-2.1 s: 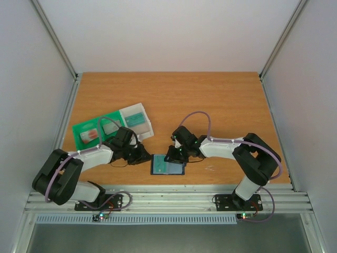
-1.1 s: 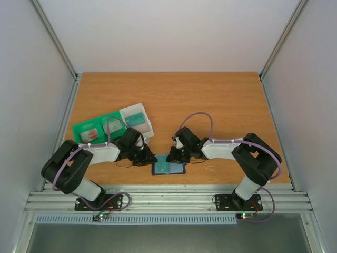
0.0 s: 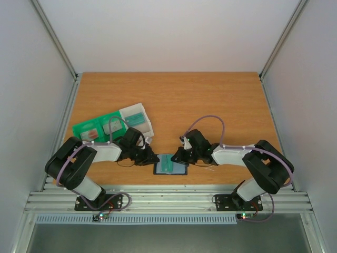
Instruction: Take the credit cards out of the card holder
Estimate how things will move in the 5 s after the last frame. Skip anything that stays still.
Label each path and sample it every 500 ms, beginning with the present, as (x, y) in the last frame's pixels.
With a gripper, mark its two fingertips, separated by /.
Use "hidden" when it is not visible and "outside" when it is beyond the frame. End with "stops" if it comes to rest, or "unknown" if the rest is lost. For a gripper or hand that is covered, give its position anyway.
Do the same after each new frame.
teal VIP card: (167, 163) (171, 158) (170, 152) (167, 144) (164, 140) (164, 143) (165, 151) (165, 156) (164, 157) (163, 150) (163, 135)
robot's left gripper: (158, 162)/(159, 161) (155, 161)/(159, 160) (153, 153)/(162, 148) (154, 143)/(159, 139) (157, 141)/(158, 140) (159, 141)/(159, 141) (161, 146)/(161, 146) (161, 153)/(161, 153) (160, 154)/(160, 154) (152, 144)/(155, 147) (145, 138)/(149, 139)
robot's right gripper: (171, 158)/(171, 158) (177, 155)/(177, 155) (177, 150)/(177, 150) (172, 141)/(172, 141) (169, 138)/(169, 138) (170, 143)/(172, 143) (174, 145)/(180, 139) (172, 151)/(174, 147) (170, 150)/(170, 150) (169, 145)/(169, 145) (172, 129)/(172, 129)

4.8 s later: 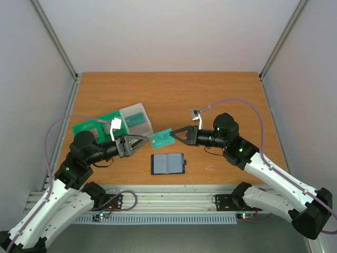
teal VIP card: (162, 139) (164, 129) (163, 128) (157, 127) (142, 122) (136, 119) stops
robot's left gripper: (144, 137)/(149, 139) (149, 135)/(151, 134) (154, 132)/(154, 132) (153, 132)/(153, 132) (141, 126)/(141, 126) (130, 117)/(130, 117) (131, 115)/(131, 115) (133, 112)/(133, 112) (134, 114)/(134, 114) (131, 114)/(133, 113) (125, 111)/(133, 108)
robot's right gripper: (170, 134)/(170, 134) (173, 125)/(173, 125) (171, 124)/(171, 124) (171, 130)/(177, 128) (176, 142)/(186, 135) (180, 148)/(190, 140) (181, 152)/(192, 143) (182, 153)/(192, 143) (182, 152)/(193, 143) (183, 153)/(193, 143) (185, 155)/(196, 146)

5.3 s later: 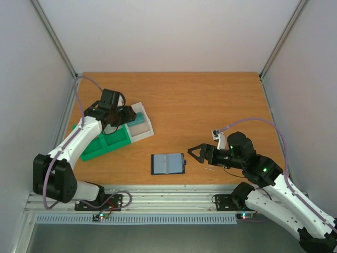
robot's left gripper: (127, 119)/(137, 116) (142, 147)/(150, 145) (147, 157)/(154, 154) (147, 161)/(154, 158) (146, 162)/(153, 159) (149, 159)/(155, 156) (151, 157)/(157, 154) (152, 161)/(157, 158) (152, 159)/(157, 156) (152, 162)/(157, 159) (154, 161)/(156, 160)
robot's right gripper: (187, 155)/(200, 149) (188, 153)/(193, 151) (176, 158)/(179, 157) (161, 161)/(163, 160) stops

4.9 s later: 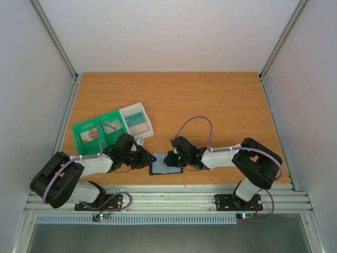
robot's left gripper: (154, 162)/(157, 160) (155, 160)/(157, 159) (151, 159)/(157, 156) (151, 162)/(156, 159) (153, 161)/(157, 159) (156, 158)/(157, 157) (158, 161)/(162, 159) (160, 160)/(162, 160) stops
robot's right gripper: (164, 160)/(164, 160) (163, 161)/(163, 161) (163, 161)/(163, 161) (163, 161)/(163, 161) (162, 161)/(162, 161) (162, 161)/(162, 161) (161, 162)/(162, 162) (164, 163)/(167, 162) (162, 169)/(170, 164) (160, 169)/(166, 165) (164, 168)/(168, 166)

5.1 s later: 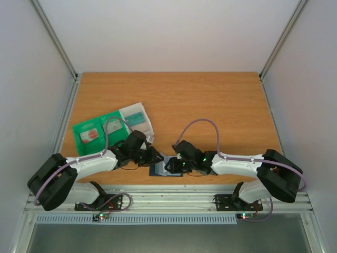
white patterned card: hidden hidden hidden hidden (161, 169) (162, 169) (162, 169) (162, 169) (163, 169) (164, 168) (167, 165)
robot's left gripper: (161, 160)/(164, 159) (160, 161)/(163, 160) (160, 161)/(163, 160) (158, 161)/(161, 159) (154, 160)/(159, 159) (158, 163)/(160, 162) (156, 166)/(157, 165) (155, 167)/(156, 166) (155, 166)/(156, 166) (155, 166)/(156, 166) (154, 165)/(158, 164)
robot's right gripper: (165, 168)/(168, 166) (165, 168)/(167, 167) (165, 168)/(165, 168) (175, 169)/(175, 169) (180, 166)/(183, 165) (168, 166)/(170, 165) (165, 168)/(167, 167) (165, 167)/(167, 166) (166, 166)/(166, 166) (168, 164)/(168, 164) (171, 162)/(171, 162)

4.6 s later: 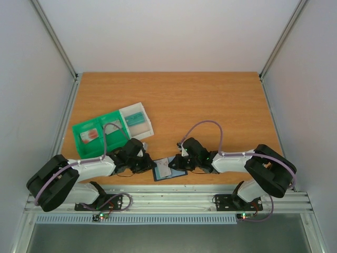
white patterned card: (164, 168) (167, 164) (169, 158) (168, 155) (168, 158) (168, 166) (166, 171) (165, 171) (166, 155) (161, 143) (160, 142)
robot's left gripper: (155, 166)/(156, 166) (154, 164)/(160, 162) (157, 158)/(163, 154) (162, 152)/(163, 151) (164, 152)/(164, 152) (166, 160)/(166, 160) (165, 166)/(165, 166) (162, 164)/(163, 165) (147, 151)/(151, 151) (151, 147)/(153, 145) (153, 145)/(153, 145)
robot's right gripper: (168, 164)/(168, 164) (172, 161)/(172, 161) (174, 155)/(174, 155) (173, 154)/(173, 154) (173, 158)/(174, 157) (179, 161)/(182, 157) (171, 168)/(173, 163) (169, 165)/(169, 165) (173, 150)/(173, 150) (169, 138)/(169, 138) (168, 141)/(169, 140)

